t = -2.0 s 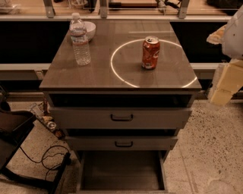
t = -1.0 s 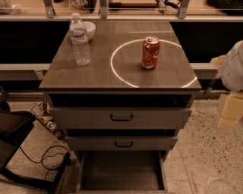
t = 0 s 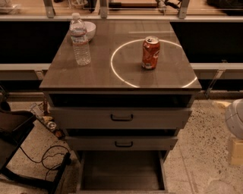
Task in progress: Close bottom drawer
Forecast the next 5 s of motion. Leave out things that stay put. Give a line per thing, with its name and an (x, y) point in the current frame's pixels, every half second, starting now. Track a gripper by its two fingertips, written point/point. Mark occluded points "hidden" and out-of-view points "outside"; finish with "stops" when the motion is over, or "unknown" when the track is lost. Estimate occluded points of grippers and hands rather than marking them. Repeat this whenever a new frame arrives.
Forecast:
robot gripper with yellow fingers: (213, 103)/(233, 164) (210, 108)/(229, 170) (202, 124)/(215, 185) (190, 135)/(202, 191) (185, 147)/(193, 187) (184, 161)/(187, 178) (184, 167)/(185, 171) (176, 175)/(177, 178) (169, 183)/(169, 186) outside outside

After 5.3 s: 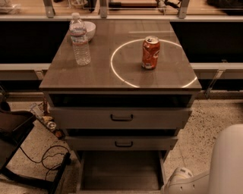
gray drawer with black handle: (122, 174) (122, 174) (122, 174) (122, 174) (122, 173) (122, 172) (122, 170) (122, 167) (122, 164) (122, 161) (122, 160)
robot gripper with yellow fingers: outside outside outside outside outside (149, 192)/(150, 192) (144, 186)/(146, 188) (139, 179)/(140, 181) (136, 172)/(137, 175) (136, 167)/(137, 169) (141, 165)/(142, 168)

